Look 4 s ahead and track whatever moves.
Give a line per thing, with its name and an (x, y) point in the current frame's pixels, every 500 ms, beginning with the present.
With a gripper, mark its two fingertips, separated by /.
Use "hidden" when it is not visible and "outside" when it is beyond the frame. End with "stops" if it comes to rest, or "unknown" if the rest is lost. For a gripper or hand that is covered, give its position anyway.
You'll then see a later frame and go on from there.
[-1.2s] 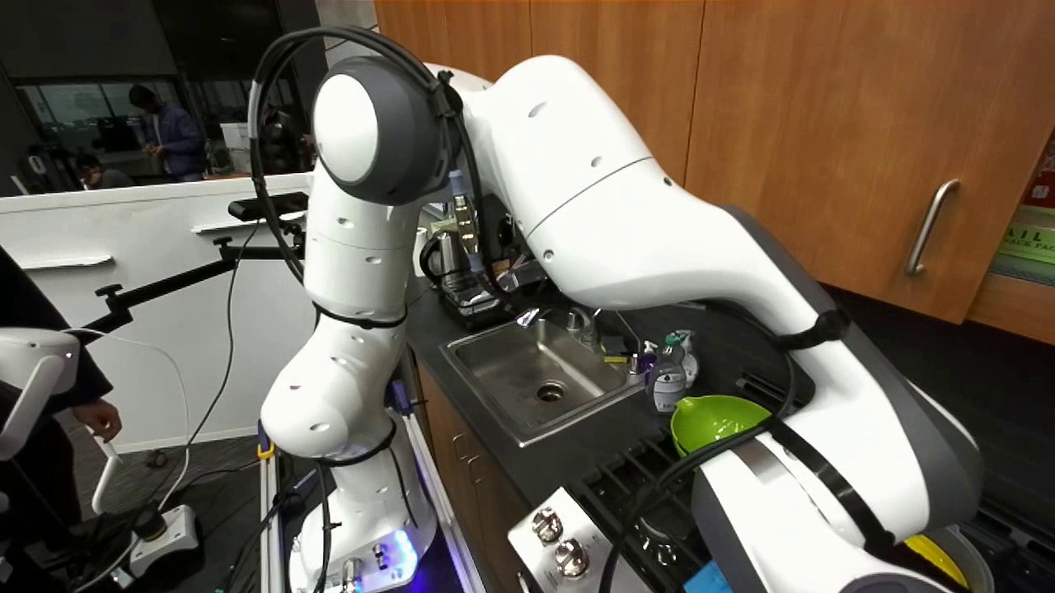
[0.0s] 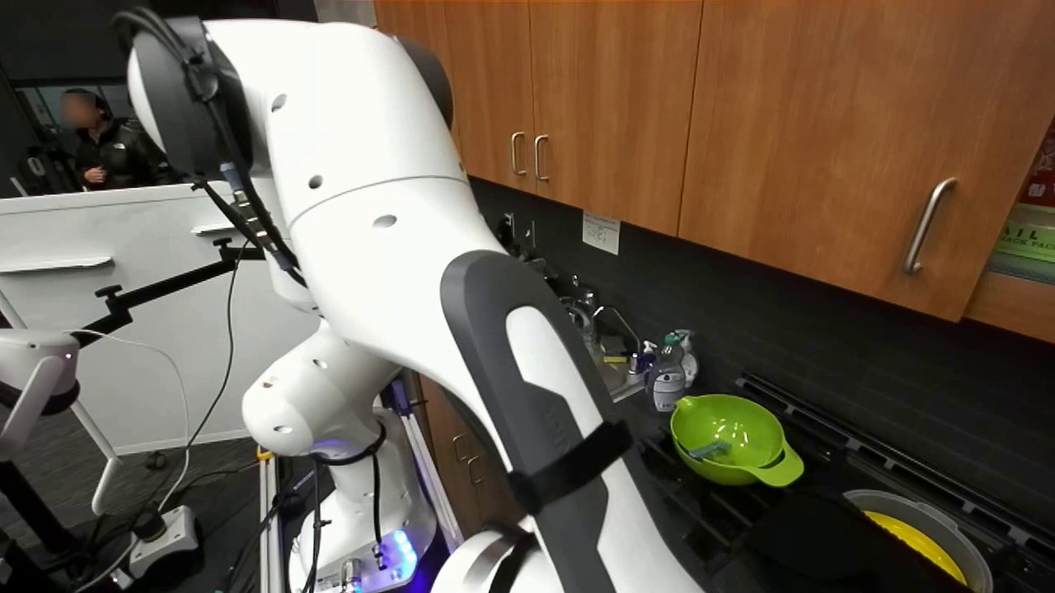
gripper: outside outside outside (729, 585)/(712, 497) (712, 479)/(672, 413) (720, 444)/(673, 391) (719, 416)/(671, 373) stops

